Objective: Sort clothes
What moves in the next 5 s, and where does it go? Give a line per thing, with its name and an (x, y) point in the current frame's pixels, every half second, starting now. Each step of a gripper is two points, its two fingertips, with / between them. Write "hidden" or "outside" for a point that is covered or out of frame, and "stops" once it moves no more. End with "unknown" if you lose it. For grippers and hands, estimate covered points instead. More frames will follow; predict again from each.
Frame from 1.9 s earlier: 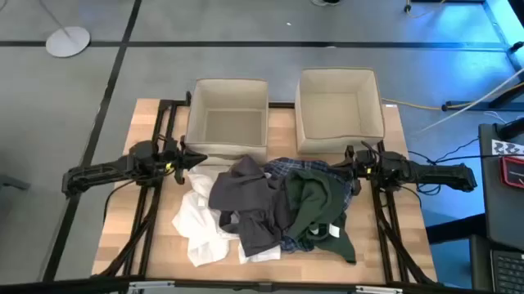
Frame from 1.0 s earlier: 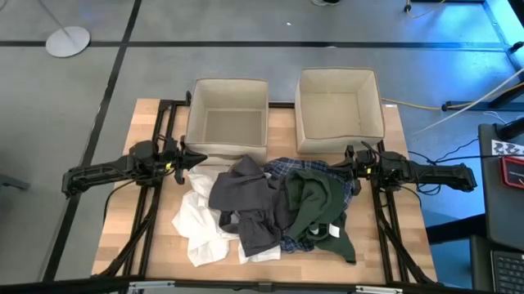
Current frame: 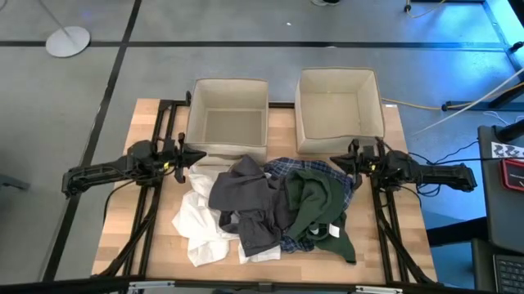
dark green garment: (318, 211) (318, 211) (318, 211) (318, 211) (318, 211) (318, 211) (318, 213) (319, 213) (318, 208) (316, 195) (310, 173)
robot's right gripper: (330, 158)/(330, 157) (346, 144)/(346, 143) (332, 144)/(333, 134) (317, 166)/(319, 149) (313, 182)/(315, 166) (311, 194)/(312, 179) (311, 195)/(314, 180) (311, 194)/(313, 184) (312, 184)/(312, 182) (311, 165)/(311, 164) (306, 148)/(306, 147)

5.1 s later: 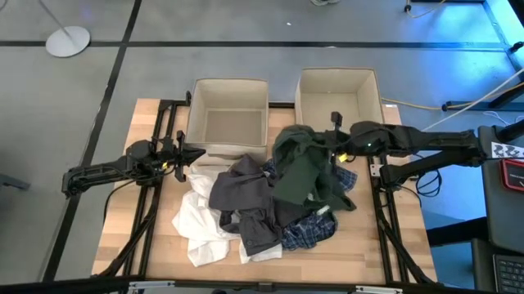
dark green garment: (308, 169) (307, 127) (335, 75) (342, 67) (338, 92) (336, 101) (335, 108) (335, 111) (333, 117) (332, 126) (332, 130)
beige fabric bin: (339, 111) (339, 111) (339, 111) (339, 111) (339, 111) (339, 111) (339, 111) (339, 111) (339, 114) (339, 123) (339, 130)
robot's right gripper: (305, 142)/(306, 141) (321, 102)/(321, 101) (357, 41)/(359, 40) (363, 35)/(365, 34) (347, 74)/(348, 73) (340, 80)/(341, 80) (337, 96)/(337, 95) (331, 104)/(336, 99) (332, 126)/(338, 120) (328, 142)/(334, 136) (328, 142)/(334, 133)

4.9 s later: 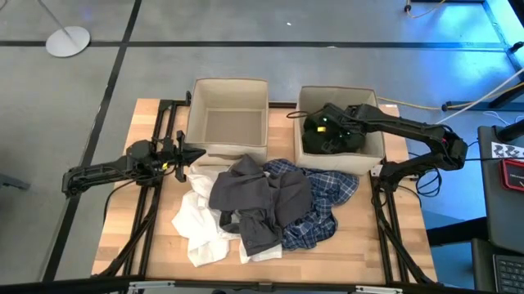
dark gray garment: (256, 203) (256, 203) (256, 203) (256, 203) (256, 203) (258, 206) (258, 205) (257, 201) (257, 196) (257, 193) (260, 187)
robot's right gripper: (328, 141)/(334, 133) (330, 133)/(338, 121) (316, 132)/(323, 119) (285, 171)/(287, 154) (265, 197)/(265, 181) (269, 217)/(266, 202) (268, 217)/(266, 202) (264, 201)/(265, 187) (263, 191)/(263, 186) (262, 184)/(262, 184) (264, 167)/(264, 166)

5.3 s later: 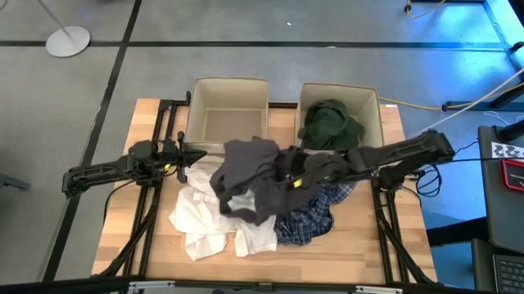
dark gray garment: (265, 179) (289, 145) (318, 105) (352, 88) (346, 98) (339, 107) (333, 116) (334, 119) (334, 120) (335, 122) (336, 125)
robot's right gripper: (271, 150)/(271, 149) (297, 117)/(297, 116) (346, 74)/(347, 73) (367, 51)/(368, 51) (333, 62)/(334, 62) (345, 93)/(346, 92) (350, 119)/(350, 119) (349, 128)/(354, 125) (345, 111)/(353, 107) (319, 102)/(326, 97) (323, 124)/(330, 120)

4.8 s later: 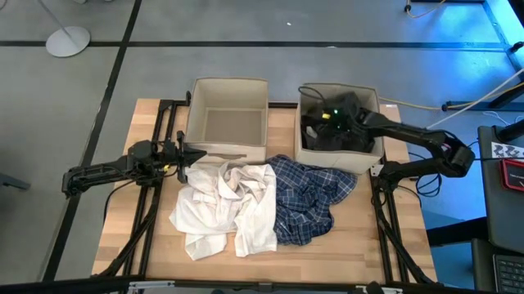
robot's right gripper: (323, 120)/(329, 115) (322, 124)/(329, 120) (319, 102)/(326, 97) (296, 141)/(301, 132) (291, 166)/(294, 157) (278, 197)/(279, 180) (293, 221)/(297, 205) (300, 224)/(305, 208) (295, 217)/(298, 201) (290, 217)/(292, 201) (290, 214)/(294, 200)

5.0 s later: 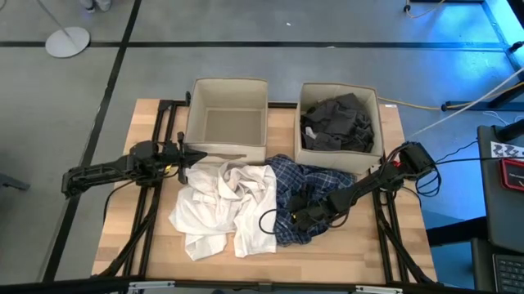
blue plaid shirt: (306, 197) (305, 195) (301, 197) (291, 198) (284, 189) (287, 169) (307, 138) (328, 107) (328, 117) (324, 121) (318, 118)
white shirt: (225, 208) (225, 208) (221, 210) (216, 210) (215, 209) (218, 209) (220, 210) stops
robot's right gripper: (290, 214)/(294, 200) (292, 206)/(293, 203) (287, 210)/(287, 209) (279, 205)/(279, 204) (286, 186)/(286, 184) (302, 158)/(303, 156) (333, 112)/(334, 111) (365, 68)/(366, 67) (361, 88)/(362, 87) (339, 83)/(341, 82) (337, 91)/(339, 90)

